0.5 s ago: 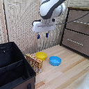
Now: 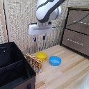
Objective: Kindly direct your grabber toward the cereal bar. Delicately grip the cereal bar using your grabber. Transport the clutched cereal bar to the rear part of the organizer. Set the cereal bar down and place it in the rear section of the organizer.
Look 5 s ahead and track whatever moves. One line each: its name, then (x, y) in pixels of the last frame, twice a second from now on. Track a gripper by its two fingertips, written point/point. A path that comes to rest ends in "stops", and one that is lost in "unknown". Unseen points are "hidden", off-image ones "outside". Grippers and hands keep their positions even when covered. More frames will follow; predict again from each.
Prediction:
yellow cereal bar box: (34, 64) (34, 64) (34, 64) (34, 64) (34, 64) (34, 64) (34, 63) (35, 58) (36, 50) (36, 42) (35, 37)
gripper: (44, 39)/(36, 40) (39, 45)/(30, 46) (36, 52)/(28, 54) (37, 55)/(29, 57) (38, 56)/(32, 59) (39, 59)/(32, 62) (37, 60)/(32, 62) (36, 56)/(34, 57) (37, 46)/(36, 47) (37, 39)/(34, 40) (38, 33)/(36, 33)

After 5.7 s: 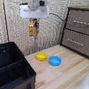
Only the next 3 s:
yellow cereal bar box: (34, 30) (28, 30) (22, 32) (15, 34) (9, 40) (4, 43) (3, 49)
gripper: (36, 27)/(34, 27) (31, 26)/(29, 26) (25, 27)/(23, 27) (17, 31)/(15, 30) (8, 37)/(6, 35) (1, 36)/outside outside

